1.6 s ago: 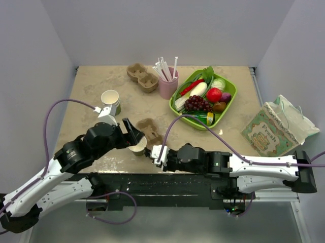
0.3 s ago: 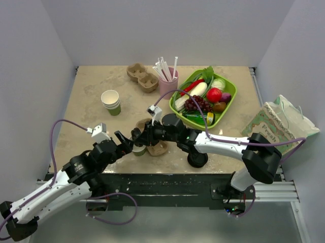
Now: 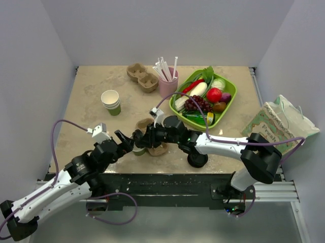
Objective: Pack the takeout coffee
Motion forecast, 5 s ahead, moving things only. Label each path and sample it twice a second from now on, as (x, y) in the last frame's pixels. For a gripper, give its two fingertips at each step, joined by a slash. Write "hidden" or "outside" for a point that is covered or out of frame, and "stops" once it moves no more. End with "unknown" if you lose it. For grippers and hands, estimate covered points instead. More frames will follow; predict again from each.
green paper coffee cup: (139, 147) (138, 148) (138, 149) (138, 149) (138, 149) (136, 151) stops
black cup lid: (138, 138) (139, 139) (140, 140) (140, 141) (140, 141) (137, 143) (135, 145) stops
robot's right gripper: (138, 143)/(140, 142) (139, 144)/(144, 141) (141, 143)/(147, 140) (140, 140)/(147, 136) (142, 141)/(148, 137) (140, 143)/(146, 139) (138, 149)/(144, 143) (136, 152)/(143, 146) (137, 148)/(145, 141) (136, 143)/(146, 139) (136, 143)/(142, 140)

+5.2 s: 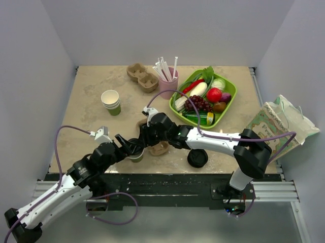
green paper coffee cup: (136, 153) (136, 154) (135, 155) (135, 156) (135, 158) (135, 158) (134, 161) stops
black cup lid: (135, 147) (136, 147) (135, 148) (135, 150) (135, 153) (135, 153) (134, 157) (133, 158) stops
robot's left gripper: (124, 150)/(135, 144) (123, 151)/(133, 145) (125, 151)/(133, 146) (125, 152)/(133, 148) (125, 153)/(133, 148) (121, 152)/(132, 146) (120, 157)/(133, 151) (120, 157)/(131, 150) (118, 159)/(130, 152) (118, 160)/(129, 154) (121, 162)/(130, 156)
robot's right gripper: (137, 143)/(143, 141) (139, 144)/(143, 142) (137, 147)/(143, 143) (138, 147)/(145, 144) (139, 147)/(140, 146) (139, 146)/(140, 146) (137, 150)/(138, 149) (137, 152)/(138, 151) stops

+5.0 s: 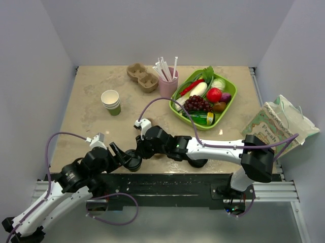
green paper coffee cup: (133, 162) (136, 160) (139, 157) (141, 155) (142, 155) (142, 155) (143, 154) (145, 153) stops
black cup lid: (132, 159) (135, 156) (138, 154) (140, 152) (141, 152) (141, 152) (142, 151) (144, 150) stops
robot's left gripper: (121, 162)/(131, 157) (124, 161)/(130, 157) (129, 156)/(134, 153) (131, 155)/(135, 152) (132, 155)/(137, 152) (132, 159)/(139, 155) (135, 159)/(140, 155) (137, 157)/(143, 153) (128, 158)/(139, 153) (124, 156)/(137, 150) (131, 157)/(140, 152)
robot's right gripper: (136, 153)/(137, 152) (135, 153)/(138, 151) (138, 150)/(144, 146) (139, 148)/(146, 143) (141, 149)/(150, 143) (139, 149)/(147, 146) (139, 149)/(147, 145) (141, 147)/(153, 143) (143, 141)/(158, 136) (147, 148)/(161, 144) (145, 150)/(159, 147)

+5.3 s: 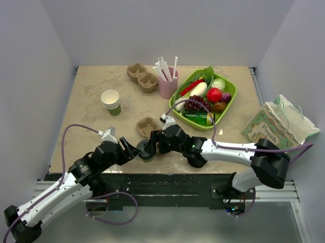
robot's left gripper: (132, 155)/(140, 151) (136, 152)/(139, 150) (128, 153)/(137, 148) (127, 149)/(139, 143) (131, 150)/(141, 145) (135, 147)/(140, 145) (131, 152)/(142, 146) (124, 145)/(138, 139) (122, 146)/(137, 140) stops
robot's right gripper: (145, 148)/(157, 146) (146, 144)/(152, 144) (145, 144)/(158, 141) (141, 138)/(153, 136) (143, 143)/(150, 141) (146, 143)/(150, 142) (146, 144)/(158, 139) (179, 105)/(198, 106) (249, 76)/(269, 87) (264, 93)/(281, 102) (268, 89)/(285, 100)

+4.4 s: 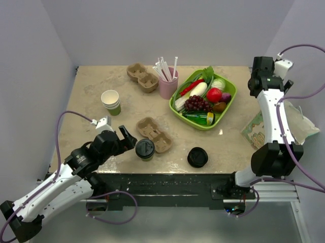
green printed paper bag: (278, 128) (278, 128) (278, 128) (277, 128) (238, 101) (179, 88) (132, 102) (119, 114) (116, 122) stops
stack of paper cups: (111, 102) (111, 102) (111, 102) (111, 102) (111, 102) (111, 102) (111, 102) (110, 102) (104, 101) (100, 101) (100, 101)
robot's left gripper: (120, 145)/(136, 140) (120, 146)/(136, 141) (120, 146)/(136, 140) (120, 145)/(136, 140) (115, 143)/(131, 137) (106, 134)/(123, 127) (96, 137)/(112, 129) (94, 138)/(110, 130) (85, 132)/(100, 123) (86, 132)/(102, 121) (92, 130)/(108, 120)
robot's right gripper: (263, 90)/(280, 99) (265, 91)/(281, 102) (268, 96)/(284, 108) (269, 102)/(271, 103) (267, 90)/(267, 90) (181, 67)/(181, 67) (129, 85)/(129, 85) (112, 98)/(112, 98) (114, 120)/(114, 120) (115, 142)/(114, 124) (138, 124)/(152, 108)

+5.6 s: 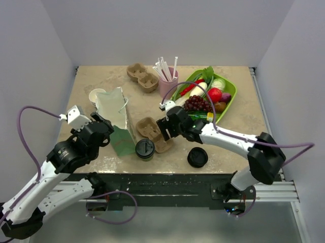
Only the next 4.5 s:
green printed paper bag: (116, 122) (116, 122) (117, 122) (117, 121) (118, 121) (119, 122) (120, 123) (121, 126) stops
cardboard cup carrier: (154, 135) (154, 135) (157, 125) (147, 89) (123, 73) (100, 72) (109, 88) (117, 104) (121, 111) (120, 117)
robot's left gripper: (97, 130)/(109, 121) (98, 127)/(111, 119) (95, 115)/(113, 104) (88, 102)/(105, 89) (97, 116)/(106, 110) (106, 117)/(107, 116) (106, 118)/(107, 117) (105, 119)/(106, 119) (106, 121)/(107, 121) (107, 121)/(107, 121)
robot's right gripper: (163, 133)/(175, 126) (163, 137)/(169, 133) (168, 127)/(169, 126) (175, 92)/(176, 92) (122, 88)/(123, 88) (111, 81)/(112, 80) (123, 95)/(124, 94) (132, 109)/(133, 109) (133, 115)/(134, 115) (127, 122)/(138, 118)

